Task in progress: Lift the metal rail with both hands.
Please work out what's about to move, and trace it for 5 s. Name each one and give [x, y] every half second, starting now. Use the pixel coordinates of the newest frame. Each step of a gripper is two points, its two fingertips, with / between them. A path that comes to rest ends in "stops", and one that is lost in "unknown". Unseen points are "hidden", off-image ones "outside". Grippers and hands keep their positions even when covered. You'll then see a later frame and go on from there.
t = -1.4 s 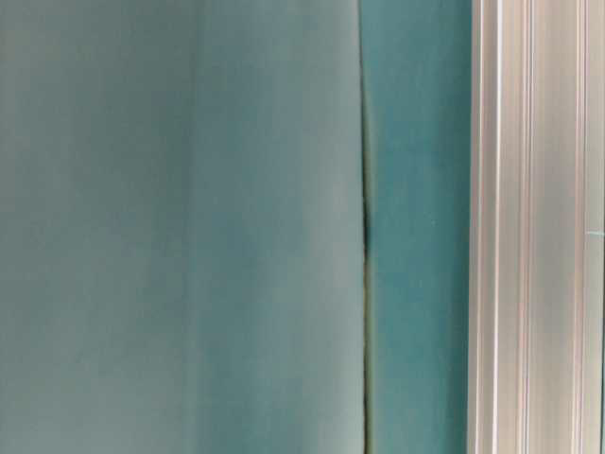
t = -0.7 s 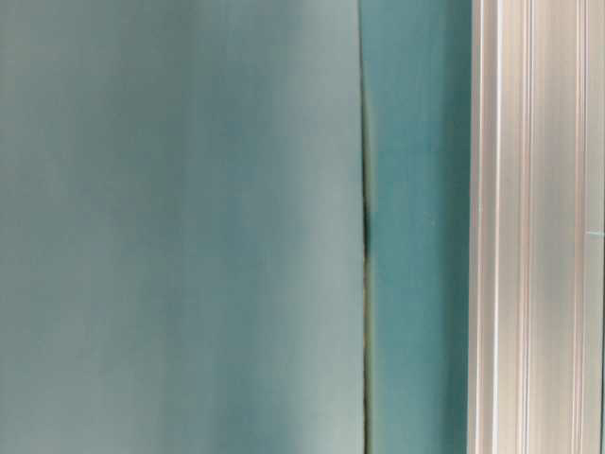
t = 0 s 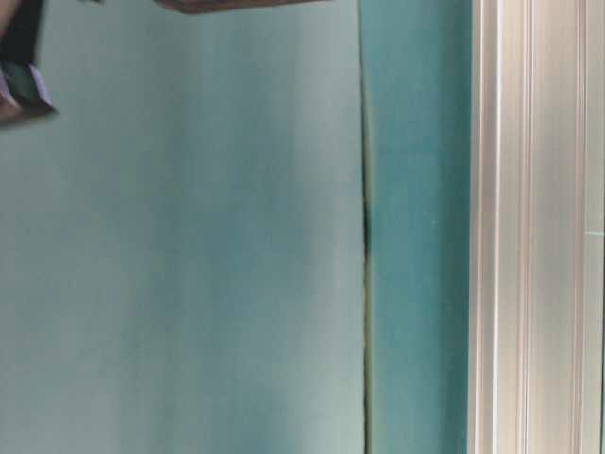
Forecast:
silver metal rail: [537, 230] [537, 230] [537, 230] [537, 230] [537, 230] [537, 230] [537, 230] [491, 229] [284, 228] [110, 229] hidden
left gripper: outside outside outside [473, 449]/[486, 452] [506, 445]/[529, 452] [515, 449]/[535, 452] [520, 452]/[539, 452] [520, 452]/[539, 452] outside outside outside

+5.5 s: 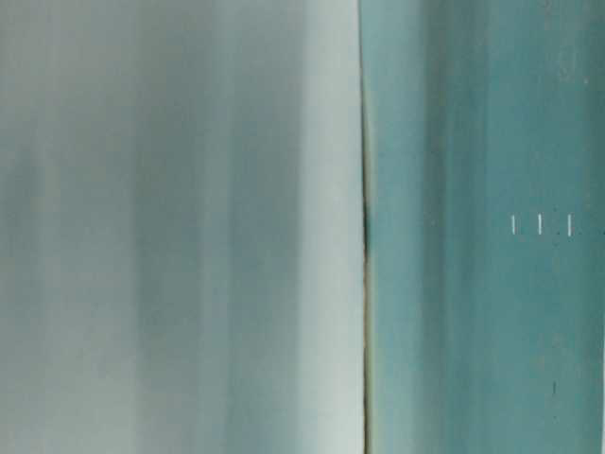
silver metal rail: hidden hidden hidden [264, 220] [403, 225] [502, 229] [521, 228] [528, 228] [532, 230] [537, 231] [538, 232]
left gripper: outside outside outside [264, 441]/[280, 452] [397, 446]/[414, 452] [491, 449]/[510, 452] [508, 447]/[527, 452] [514, 448]/[532, 452] [517, 450]/[535, 452] [521, 452]/[538, 452] outside

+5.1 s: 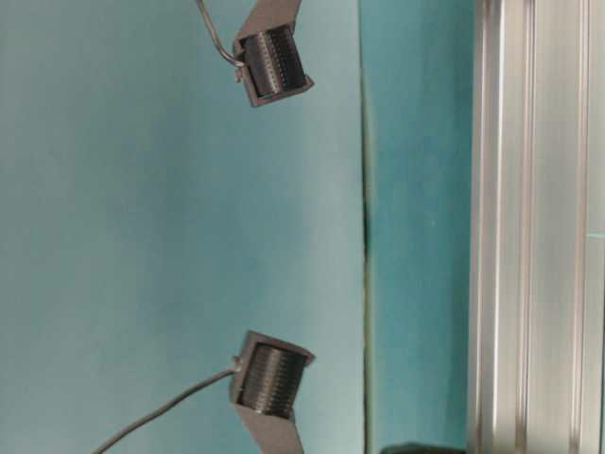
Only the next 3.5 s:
left gripper: outside [506, 452]/[520, 452] [381, 442]/[388, 452] outside outside outside outside outside
right gripper: outside [496, 8]/[544, 3] [346, 46]/[369, 21] [255, 26]/[267, 14] outside outside outside outside

